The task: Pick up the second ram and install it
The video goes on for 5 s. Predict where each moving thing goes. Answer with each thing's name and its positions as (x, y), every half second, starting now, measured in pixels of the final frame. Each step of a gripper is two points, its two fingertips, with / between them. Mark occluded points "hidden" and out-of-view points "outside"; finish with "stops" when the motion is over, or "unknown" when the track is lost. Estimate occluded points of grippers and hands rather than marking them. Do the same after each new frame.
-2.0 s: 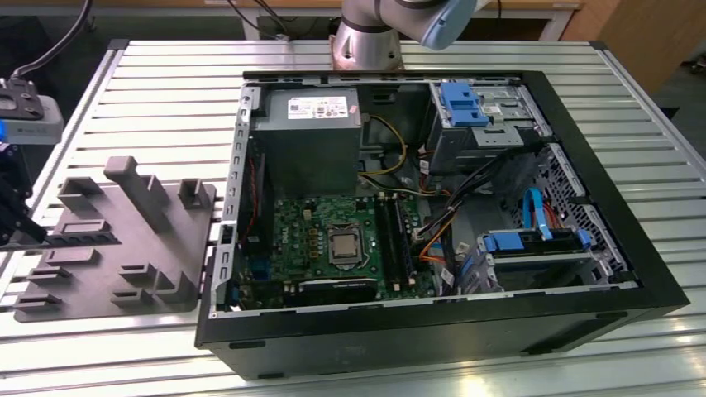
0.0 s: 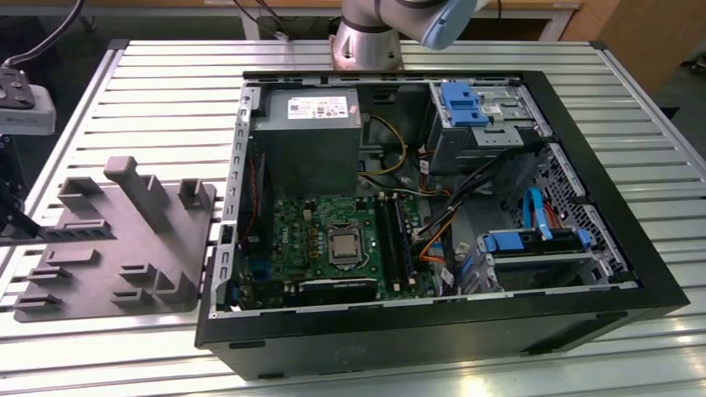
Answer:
RAM stick: (50, 236) (48, 233) (46, 232) (44, 230) (41, 228) (37, 224) (33, 221) (29, 218) (25, 215) (21, 212) (16, 207)
gripper: (31, 240)/(30, 241) (28, 238)/(27, 239) (25, 236)/(25, 237) (22, 234)/(22, 235) (19, 232)/(18, 233) (15, 229)/(14, 230) (10, 226)/(10, 227) (6, 223)/(6, 224) (2, 220)/(1, 221) outside outside

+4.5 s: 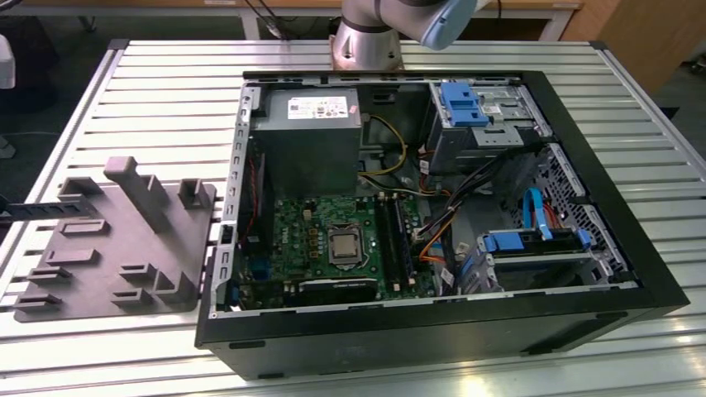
RAM stick: (21, 212) (16, 207) (11, 202) (6, 198) (1, 193) (0, 187) (0, 182) (0, 176) (0, 174) stops

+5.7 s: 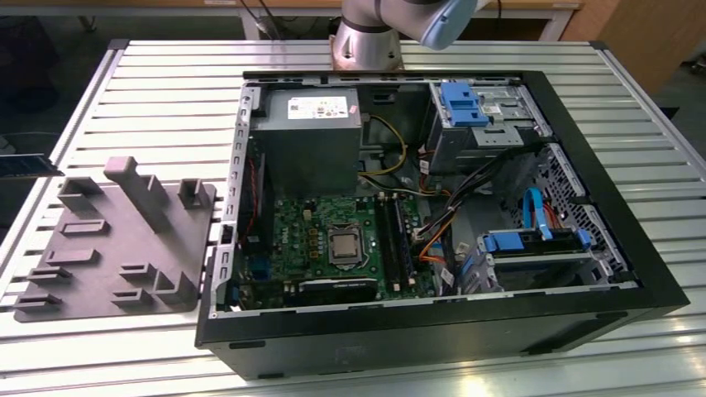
RAM stick: (0, 167) (0, 167) (0, 167) (0, 167) (0, 167) (0, 167) (1, 167) (4, 167) (9, 166) (14, 165) (20, 165)

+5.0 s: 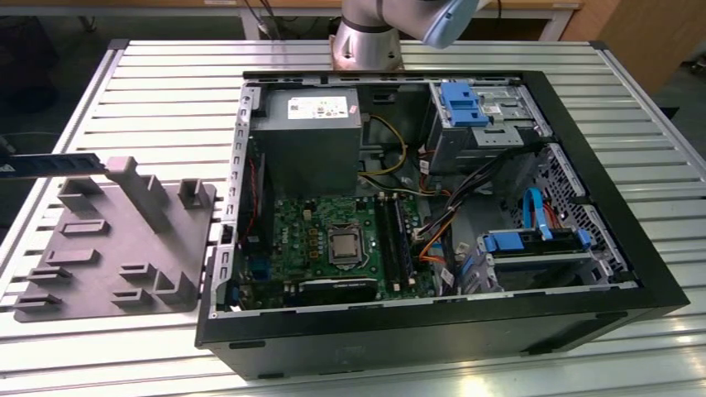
RAM stick: (20, 165) (25, 165) (31, 165) (36, 165) (41, 165) (45, 165) (49, 165) (53, 164) (57, 164) (61, 164) (65, 164)
gripper: outside (2, 169)/(1, 171) (8, 169)/(7, 170) (13, 169)/(12, 170) (19, 169)/(18, 170) (23, 168)/(23, 170) (28, 168)/(27, 170) (32, 168)/(31, 169) (37, 168)/(36, 169) (41, 168)/(40, 169) (45, 168)/(44, 169)

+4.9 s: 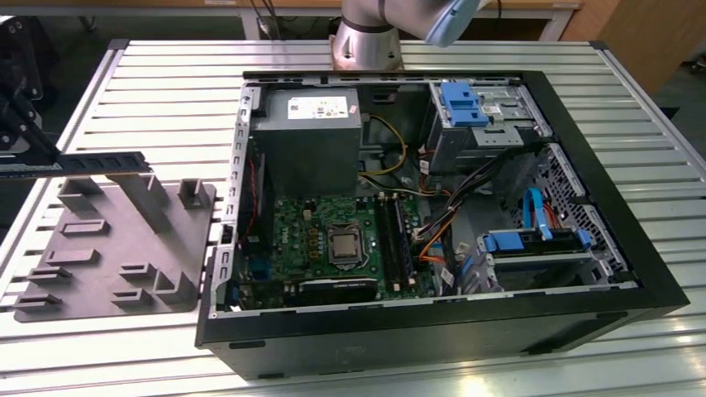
RAM stick: (64, 164) (67, 164) (70, 164) (74, 164) (79, 164) (84, 163) (91, 163) (99, 163) (107, 163) (116, 162) (124, 162)
gripper: (44, 168)/(43, 169) (47, 167)/(46, 169) (50, 167)/(49, 169) (54, 167)/(54, 168) (59, 167)/(58, 168) (65, 167)/(64, 168) (73, 166)/(72, 168) (81, 166)/(81, 167) (90, 166)/(90, 167) (99, 165)/(99, 167) (107, 165)/(107, 166)

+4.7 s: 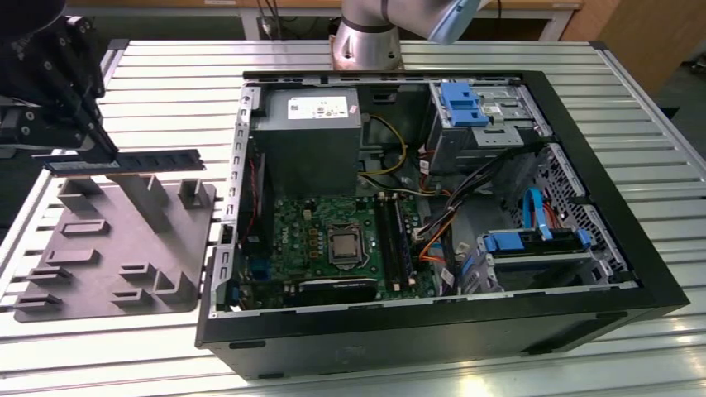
RAM stick: (119, 162) (127, 162) (134, 162) (141, 161) (148, 161) (155, 160) (162, 160) (170, 160) (177, 160) (187, 159) (196, 158)
gripper: (102, 165)/(102, 166) (110, 165)/(110, 166) (118, 164)/(117, 166) (125, 164)/(124, 165) (131, 164)/(131, 165) (139, 164)/(138, 165) (146, 163)/(146, 165) (153, 163)/(153, 164) (162, 163)/(162, 164) (172, 162)/(172, 163) (182, 160)/(182, 162)

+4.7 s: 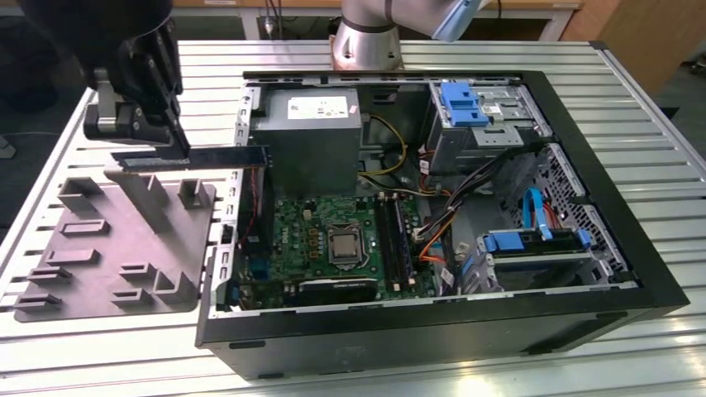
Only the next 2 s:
RAM stick: (191, 159) (199, 158) (207, 158) (216, 157) (224, 157)
gripper: (176, 161)/(176, 162) (186, 160)/(185, 161) (192, 159)/(192, 161) (200, 159)/(200, 160) (209, 159)/(209, 160)

